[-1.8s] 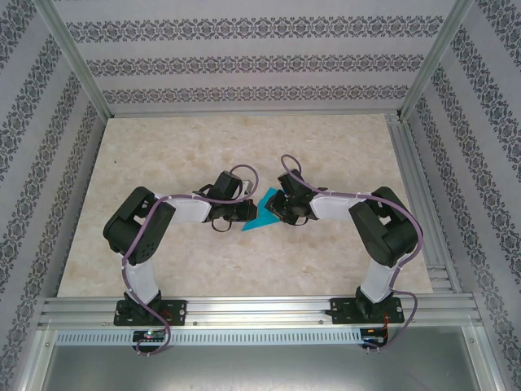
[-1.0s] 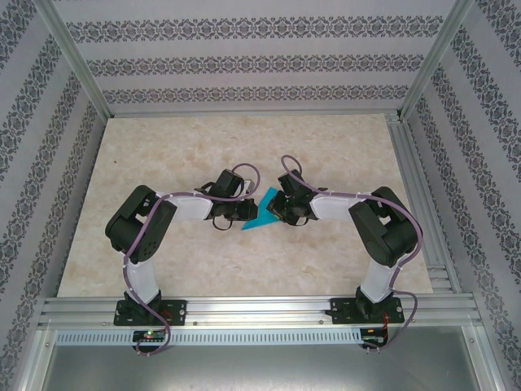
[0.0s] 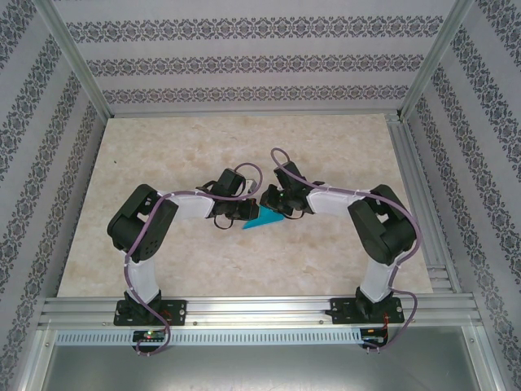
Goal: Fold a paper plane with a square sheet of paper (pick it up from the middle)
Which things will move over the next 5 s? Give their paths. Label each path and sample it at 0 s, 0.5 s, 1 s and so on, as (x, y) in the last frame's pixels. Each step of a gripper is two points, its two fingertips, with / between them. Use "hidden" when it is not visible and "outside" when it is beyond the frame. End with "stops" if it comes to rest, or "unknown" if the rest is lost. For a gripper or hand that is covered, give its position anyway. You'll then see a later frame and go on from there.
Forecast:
robot's left gripper: (256, 215)/(257, 215) (256, 215)/(257, 215) (256, 216)/(260, 216) (256, 221)/(260, 222) (255, 222)/(257, 222) (253, 224)/(255, 224) (247, 229)/(249, 229) (252, 219)/(254, 219) (251, 223)/(253, 223) (247, 226)/(249, 226) (244, 228)/(246, 228)

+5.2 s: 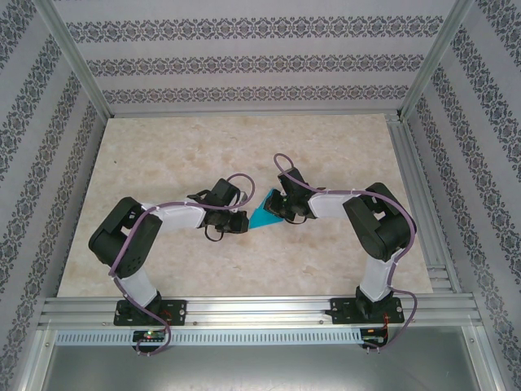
robot's left gripper: (244, 228)/(245, 228) (252, 217)/(253, 217) stops
robot's right gripper: (266, 209)/(268, 210) (266, 209)/(268, 210) (266, 209)/(267, 210) (264, 207)/(265, 207) (264, 210)/(264, 211) (274, 202)/(275, 203) (289, 192)/(289, 192) (267, 195)/(268, 195) (261, 213)/(262, 213) (268, 209)/(269, 209) (290, 197)/(291, 197)

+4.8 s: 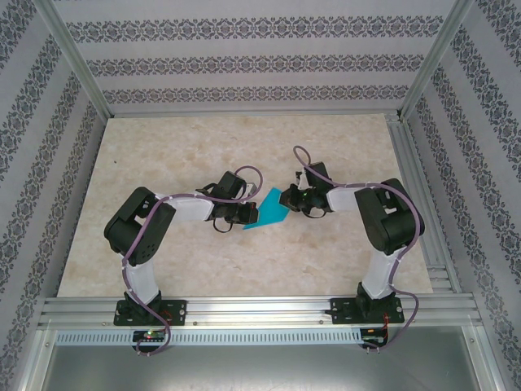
blue folded paper: (273, 209) (272, 209) (271, 210) (270, 210) (270, 210) (270, 210) (269, 211) (269, 211) (269, 211) (267, 210) (263, 196)
robot's left gripper: (255, 219)/(255, 219) (255, 219)/(255, 219) (249, 215)/(254, 215) (246, 226)/(248, 226) (245, 228)/(246, 228) (240, 231)/(241, 231) (235, 228)/(240, 227) (239, 220)/(248, 219) (238, 220)/(247, 218) (237, 219)/(246, 218) (227, 212)/(239, 209)
robot's right gripper: (280, 202)/(281, 203) (301, 191)/(303, 192) (282, 187)/(289, 189) (253, 215)/(256, 215) (251, 217)/(253, 217) (251, 216)/(254, 217) (247, 205)/(253, 207) (265, 204)/(275, 208) (265, 204)/(275, 211) (264, 201)/(272, 207) (264, 198)/(264, 198)

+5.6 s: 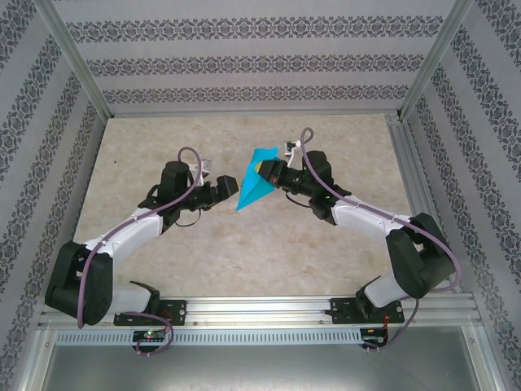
blue folded paper: (257, 175) (254, 174) (253, 176) (249, 174) (249, 177) (242, 178) (222, 176) (224, 187) (231, 201) stops
robot's left gripper: (225, 197)/(240, 187) (236, 185)/(242, 177) (225, 187)/(237, 178) (238, 190)/(245, 183) (239, 181)/(242, 179) (237, 183)/(238, 182) (218, 182)/(218, 182) (220, 192)/(223, 193) (236, 203)/(250, 209) (199, 203)/(221, 196) (177, 214)/(198, 198)
robot's right gripper: (254, 168)/(255, 169) (249, 166)/(250, 166) (251, 168)/(251, 168) (246, 167)/(246, 168) (245, 168)/(245, 170) (261, 161)/(267, 169) (287, 171)/(301, 179) (298, 175)/(314, 184) (304, 179)/(319, 188) (246, 190)/(263, 192) (219, 210)/(227, 210)

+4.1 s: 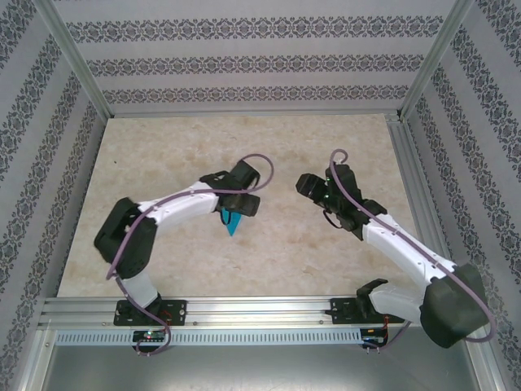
robot's left gripper: (233, 201)/(251, 206) (190, 208)/(212, 198) (179, 212)/(199, 197) (191, 216)/(210, 202) (215, 213)/(226, 206) (219, 214)/(228, 208) (223, 211)/(229, 207) (226, 207)/(230, 204) stops
robot's right gripper: (300, 182)/(316, 191) (229, 194)/(244, 194) (221, 212)/(228, 212) (231, 213)/(238, 213) (234, 212)/(239, 213) (235, 212)/(239, 213) (236, 212)/(239, 213) (236, 212)/(240, 213) (242, 206)/(249, 207) (243, 215)/(252, 211) (233, 232)/(242, 225)

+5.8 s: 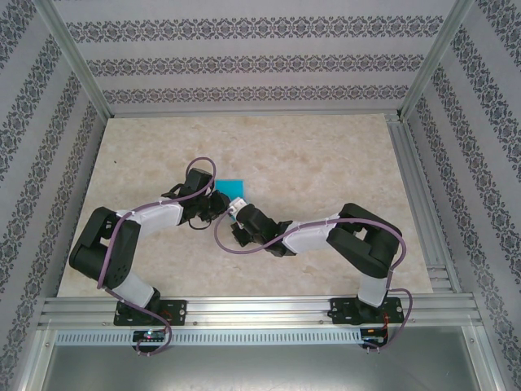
robot's left gripper: (226, 209)/(230, 206) (227, 208)/(229, 207) (229, 207)/(230, 206) (227, 208)/(228, 207) (227, 208)/(228, 207) (225, 207)/(227, 205) (226, 206)/(227, 205) (223, 206)/(228, 203) (207, 203)/(220, 193) (208, 206)/(218, 199) (213, 206)/(220, 201)
robot's right gripper: (235, 224)/(236, 223) (239, 224)/(240, 223) (234, 223)/(242, 215) (230, 218)/(235, 213) (238, 223)/(240, 221) (240, 223)/(240, 222) (232, 220)/(235, 217) (235, 217)/(235, 216) (234, 213)/(234, 212) (226, 213)/(226, 213) (228, 214)/(228, 214)

